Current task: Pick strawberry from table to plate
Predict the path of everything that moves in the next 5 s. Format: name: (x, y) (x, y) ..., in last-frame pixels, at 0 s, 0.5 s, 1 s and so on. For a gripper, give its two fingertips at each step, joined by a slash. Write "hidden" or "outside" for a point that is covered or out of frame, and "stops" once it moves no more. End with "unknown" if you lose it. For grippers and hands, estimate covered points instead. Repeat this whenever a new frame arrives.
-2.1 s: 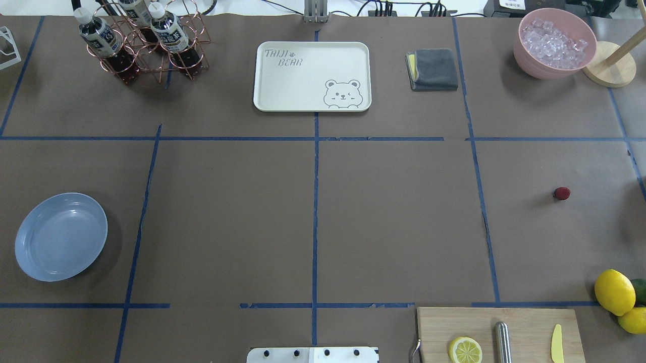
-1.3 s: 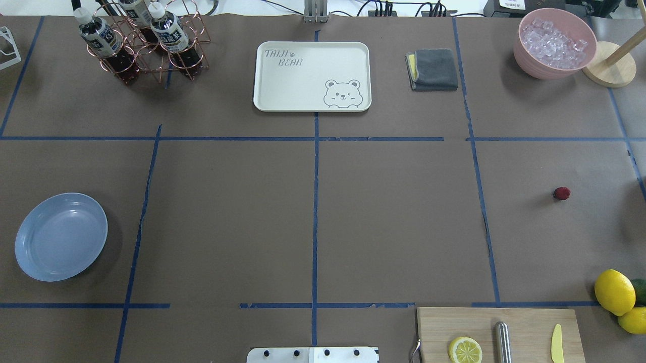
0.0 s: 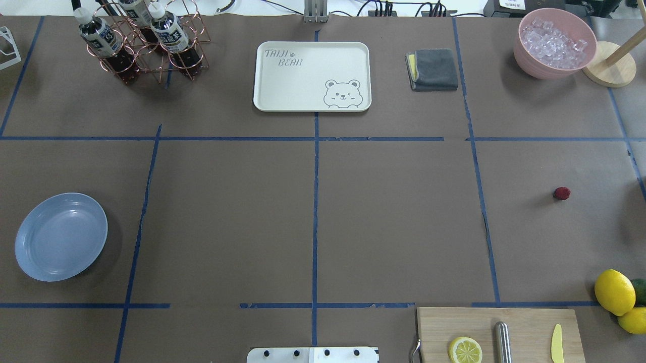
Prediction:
blue plate: (62, 237) (62, 237) (62, 237) (62, 237) (62, 237) (70, 232) (127, 197) (242, 189) (313, 209) (324, 214) (321, 211)
robot's left gripper: outside outside outside/(15, 204) (10, 204)/(35, 218) (25, 208)/(45, 220) (41, 214)/(43, 215) (84, 193)/(86, 193) (202, 196)/(204, 195) (273, 218)/(274, 217) (281, 222)/(283, 221) (279, 220)/(281, 220)

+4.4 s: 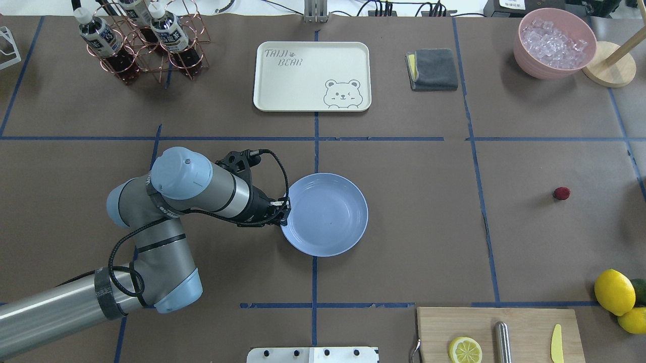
blue plate: (324, 215) (322, 212) (319, 208) (317, 206) stops
robot's left gripper: (281, 222)/(283, 221) (280, 221)/(281, 220) (277, 216)/(279, 216) (273, 212)/(274, 211) (269, 212)/(278, 210) (265, 206)/(281, 201) (259, 205)/(275, 199) stops
robot's right gripper: outside outside outside outside outside outside (594, 193)/(631, 188) (554, 186)/(587, 186) (540, 191)/(573, 190) (544, 193)/(565, 193) (535, 190)/(547, 190)

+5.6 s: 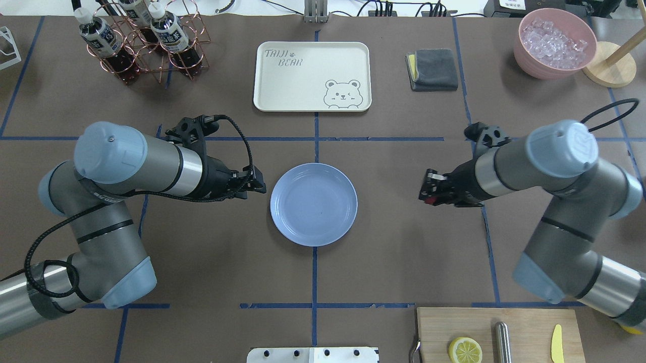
red strawberry: (430, 199) (337, 207) hidden hidden hidden hidden hidden (315, 204) stops
robot's left gripper: (245, 193)/(262, 188) (212, 182)/(229, 178) (202, 186)/(220, 182) (203, 188)/(221, 184) (203, 189)/(222, 185) (204, 190)/(222, 185) (204, 190)/(222, 185) (202, 189)/(220, 185) (166, 186)/(184, 185) (62, 158)/(82, 162) outside
robot's right gripper: (417, 196)/(429, 200) (326, 207)/(338, 213) (310, 206)/(321, 212) (310, 206)/(321, 212) (309, 203)/(320, 209) (308, 202)/(319, 208) (306, 201)/(321, 209) (300, 195)/(332, 212) (358, 197)/(394, 212) (498, 192)/(539, 197) (625, 191)/outside

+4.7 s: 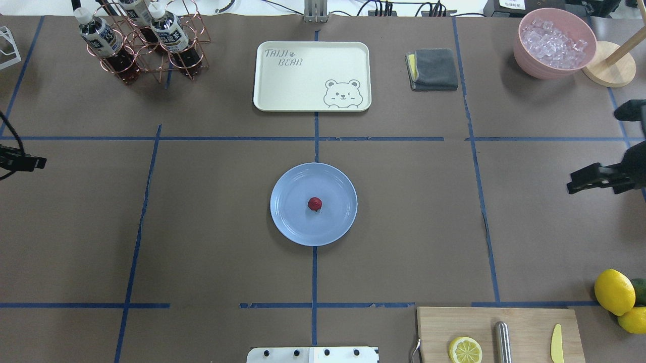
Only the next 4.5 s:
robot's left gripper: (22, 155)/(42, 163) outside outside outside outside outside outside stops
robot's right gripper: (559, 191)/(601, 191) outside outside outside outside outside outside outside outside outside

